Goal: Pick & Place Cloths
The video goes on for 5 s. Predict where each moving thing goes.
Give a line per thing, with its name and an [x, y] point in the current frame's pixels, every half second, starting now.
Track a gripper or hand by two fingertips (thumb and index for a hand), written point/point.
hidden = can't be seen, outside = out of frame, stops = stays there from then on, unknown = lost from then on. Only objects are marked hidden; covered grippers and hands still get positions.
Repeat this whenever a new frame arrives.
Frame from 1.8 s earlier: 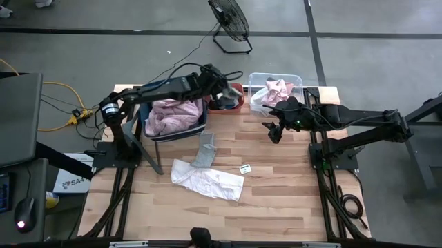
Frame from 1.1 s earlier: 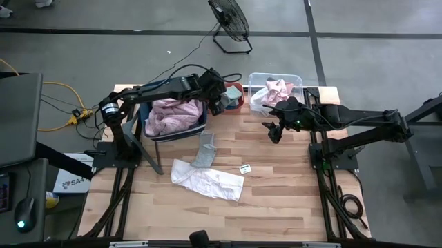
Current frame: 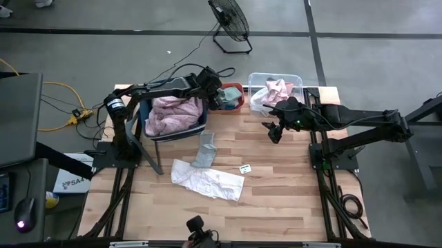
human hand: outside [191, 245]/[193, 236] outside outside outside outside outside [197, 247]/[195, 239] [193, 247]/[196, 241] [198, 246]/[205, 238] [198, 241]/[207, 231]
robot's left gripper: [218, 92]/[218, 93] [219, 92]/[219, 93] [216, 84]/[222, 93] [217, 93]/[218, 96] [225, 109]/[225, 109] [225, 109]/[225, 109] [229, 100]/[229, 100] [227, 98]/[227, 98] [219, 97]/[219, 97] [222, 107]/[222, 107] [224, 102]/[224, 102]

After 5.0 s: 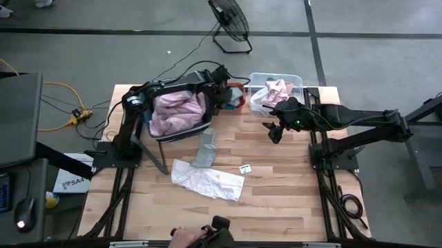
human hand: [198, 241]/[207, 231] [193, 241]/[202, 231] [189, 242]/[198, 231] outside outside outside outside [198, 246]/[205, 231] [198, 246]/[205, 232] [199, 246]/[206, 233] [202, 247]/[209, 237]
robot's left gripper: [224, 102]/[224, 102] [219, 97]/[219, 97] [218, 96]/[218, 96] [208, 109]/[208, 109] [200, 113]/[200, 113] [203, 108]/[203, 108] [216, 102]/[216, 102] [225, 94]/[224, 101] [225, 97]/[225, 104] [225, 97]/[225, 104] [226, 103]/[226, 110]

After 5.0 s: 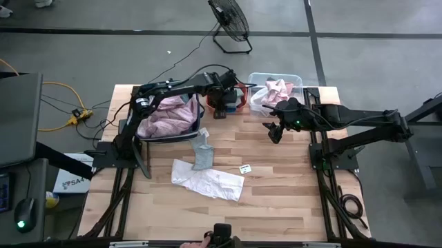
human hand: [202, 247]/[209, 237] [202, 247]/[209, 235] [200, 247]/[207, 235] [196, 246]/[203, 235] [193, 244]/[198, 230] [191, 243]/[197, 227] outside outside outside outside outside
robot's left gripper: [226, 103]/[226, 110] [227, 101]/[227, 108] [225, 102]/[225, 106] [222, 99]/[222, 99] [219, 97]/[219, 100] [215, 93]/[216, 102] [212, 99]/[213, 107] [210, 112]/[210, 122] [203, 138]/[201, 148] [206, 146]/[204, 156] [206, 143]/[204, 153]

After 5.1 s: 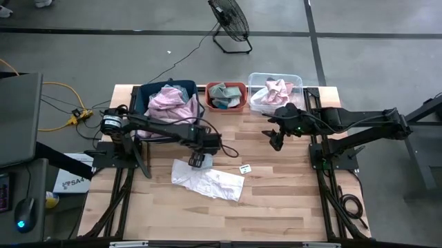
gray sock: [202, 152] [202, 152] [202, 152] [203, 153] [208, 152] [216, 143] [223, 124] [227, 103] [227, 93] stops
human hand: outside outside outside outside outside outside outside outside [188, 245]/[193, 234] [193, 246]/[199, 238] [197, 247]/[202, 242]
robot's left gripper: [206, 144]/[203, 154] [204, 145]/[200, 155] [203, 146]/[200, 154] [200, 151]/[200, 151] [205, 150]/[205, 150] [216, 145]/[216, 145] [222, 116]/[222, 116] [223, 90]/[223, 90] [217, 75]/[217, 75] [221, 80]/[221, 80] [223, 98]/[223, 98]

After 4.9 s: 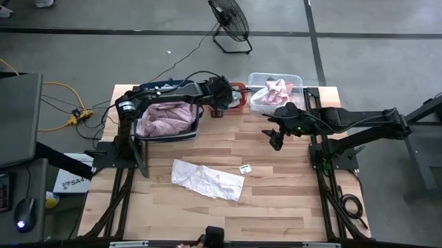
robot's left gripper: [223, 97]/[223, 97] [222, 98]/[222, 98] [222, 97]/[222, 97] [223, 101]/[224, 101] [222, 97]/[229, 102] [223, 88]/[229, 94] [211, 116]/[213, 123] [203, 141]/[203, 146] [193, 160]/[190, 165] [191, 165]/[187, 173] [195, 166]/[200, 179]
robot's right gripper: [262, 130]/[268, 120] [262, 130]/[268, 120] [262, 130]/[268, 120] [261, 134]/[267, 124] [261, 134]/[266, 124] [261, 134]/[266, 124] [261, 134]/[266, 124] [261, 136]/[266, 126] [262, 139]/[266, 129] [262, 141]/[266, 131] [261, 144]/[266, 134]

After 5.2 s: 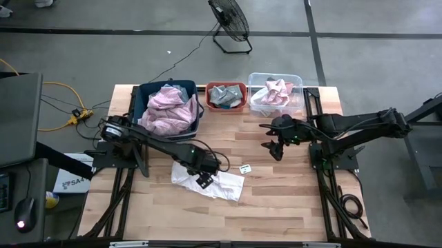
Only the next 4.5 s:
white cloth: [207, 180] [208, 180] [209, 180] [211, 177] [221, 165] [231, 152] [240, 145] [246, 140] [250, 138] [251, 144]
robot's left gripper: [195, 168]/[203, 179] [192, 171]/[201, 179] [194, 173]/[200, 178] [200, 174]/[200, 174] [217, 167]/[217, 167] [228, 146]/[228, 146] [236, 134]/[236, 134] [248, 139]/[248, 139] [256, 148]/[256, 148] [255, 146]/[255, 146]
robot's right gripper: [262, 144]/[266, 134] [263, 150]/[266, 140] [264, 157]/[267, 146] [265, 158]/[267, 147] [264, 158]/[267, 146] [254, 158]/[255, 145] [254, 153]/[256, 139] [251, 149]/[254, 135] [250, 144]/[252, 131] [250, 149]/[251, 138]

